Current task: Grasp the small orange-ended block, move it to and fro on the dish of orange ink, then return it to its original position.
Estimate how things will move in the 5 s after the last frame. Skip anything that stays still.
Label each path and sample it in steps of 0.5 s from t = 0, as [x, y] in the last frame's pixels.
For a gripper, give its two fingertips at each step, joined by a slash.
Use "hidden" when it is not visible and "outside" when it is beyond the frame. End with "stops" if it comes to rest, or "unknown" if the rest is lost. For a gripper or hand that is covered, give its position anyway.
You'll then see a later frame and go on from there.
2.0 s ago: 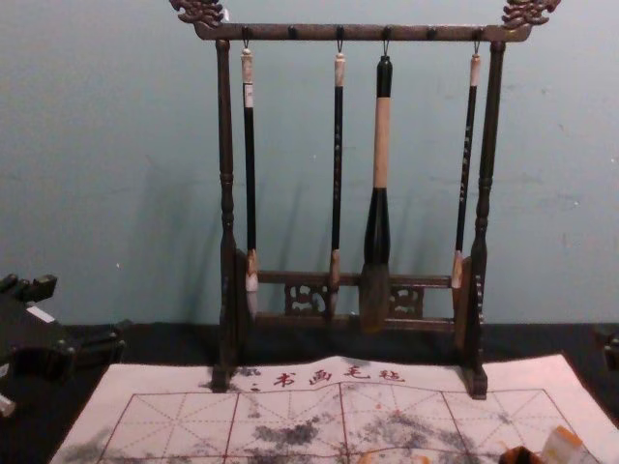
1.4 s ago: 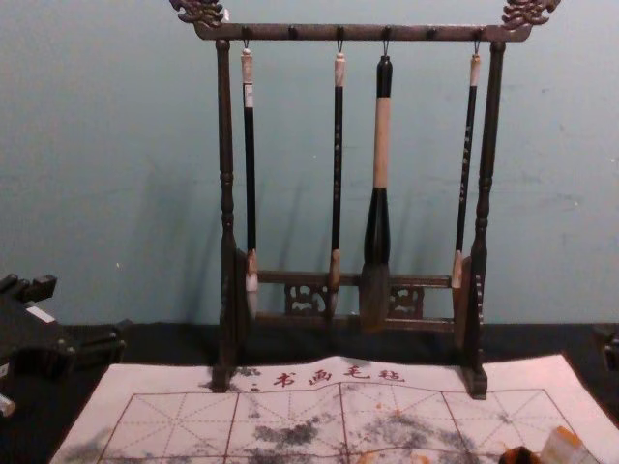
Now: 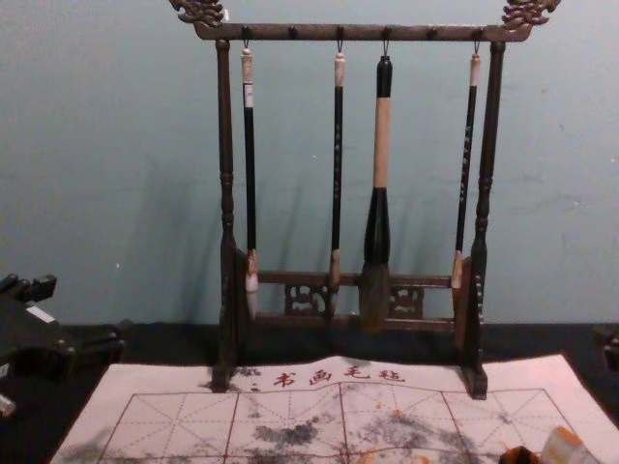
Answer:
right gripper: [609, 358]/[598, 335] outside outside [613, 444]/[593, 413] [596, 462]/[572, 449] [614, 462]/[590, 429] [613, 462]/[586, 432] [604, 462]/[579, 431] [602, 462]/[577, 430] [599, 462]/[576, 430] [583, 462]/[573, 435]

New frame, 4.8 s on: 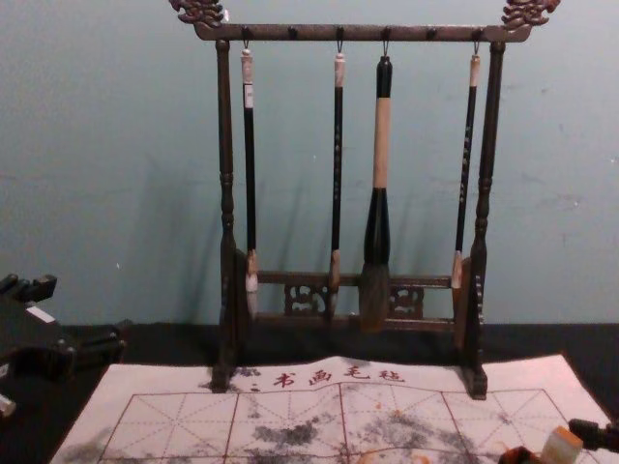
small orange-ended block: [553, 457] [554, 458] [554, 459] [554, 456] [550, 443] [540, 403] [520, 371] [467, 406] [431, 443] [401, 453] [387, 457]
right gripper: [592, 462]/[574, 431] [569, 460]/[573, 440] [551, 457]/[573, 447] [552, 452]/[573, 442] [554, 433]/[574, 422] [547, 390]/[567, 378] [529, 356]/[548, 345] [471, 392]/[489, 378] [431, 433]/[448, 414] [400, 450]/[417, 428] [383, 455]/[400, 434]

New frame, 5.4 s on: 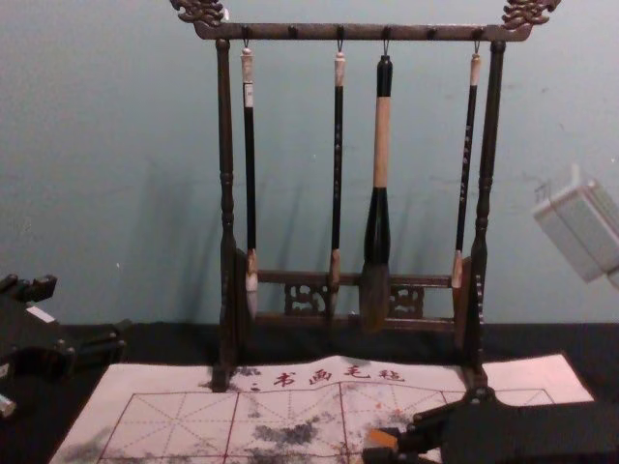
small orange-ended block: [375, 459] [358, 460] [349, 459] [363, 455] [380, 453] [387, 461] [370, 462] [355, 461] [359, 455] [380, 453] [398, 456]
right gripper: [368, 459]/[386, 438] [352, 460]/[369, 438] [343, 456]/[360, 434] [360, 451]/[377, 429] [380, 450]/[396, 428] [382, 460]/[400, 441] [364, 462]/[382, 448] [348, 459]/[367, 439] [356, 451]/[374, 428] [378, 448]/[396, 426] [394, 453]/[412, 433]

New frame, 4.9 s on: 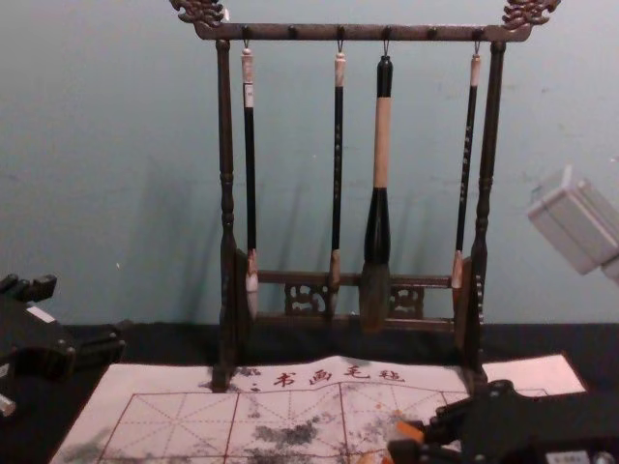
small orange-ended block: [398, 455] [398, 460] [390, 462] [371, 462] [370, 457] [390, 457] [409, 461] [388, 462] [373, 462] [382, 462] [391, 462]
right gripper: [395, 451]/[412, 430] [393, 459]/[411, 443] [384, 462]/[403, 450] [365, 462]/[384, 448] [367, 453]/[386, 432] [385, 456]/[405, 435] [402, 462]/[424, 443] [382, 462]/[402, 453] [366, 462]/[386, 446] [375, 462]/[395, 447] [385, 462]/[405, 448]

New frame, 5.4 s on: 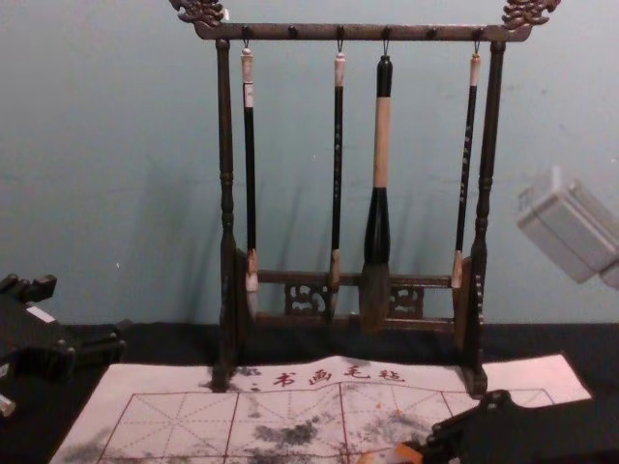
small orange-ended block: [399, 462] [395, 456] [422, 435] [496, 393] [556, 390] [574, 411] [569, 431] [566, 448] [554, 457] [547, 460] [547, 460]
right gripper: [393, 462]/[412, 450] [392, 455]/[412, 436] [423, 431]/[444, 410] [502, 385]/[523, 366] [563, 381]/[584, 363] [580, 403]/[600, 384] [575, 424]/[594, 405] [566, 444]/[586, 423] [550, 458]/[572, 438] [542, 462]/[563, 443] [542, 462]/[563, 443]

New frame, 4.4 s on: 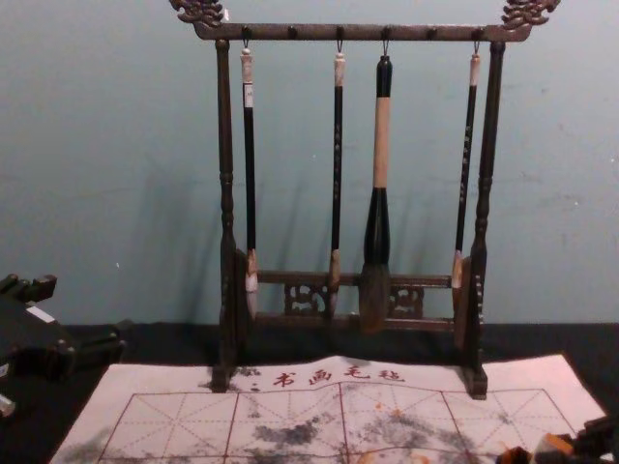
right gripper: [542, 462]/[563, 443] [542, 462]/[563, 443] [545, 462]/[562, 436] [567, 462]/[555, 426] [542, 416]/[573, 363] [613, 372]/[590, 350] outside outside outside outside outside

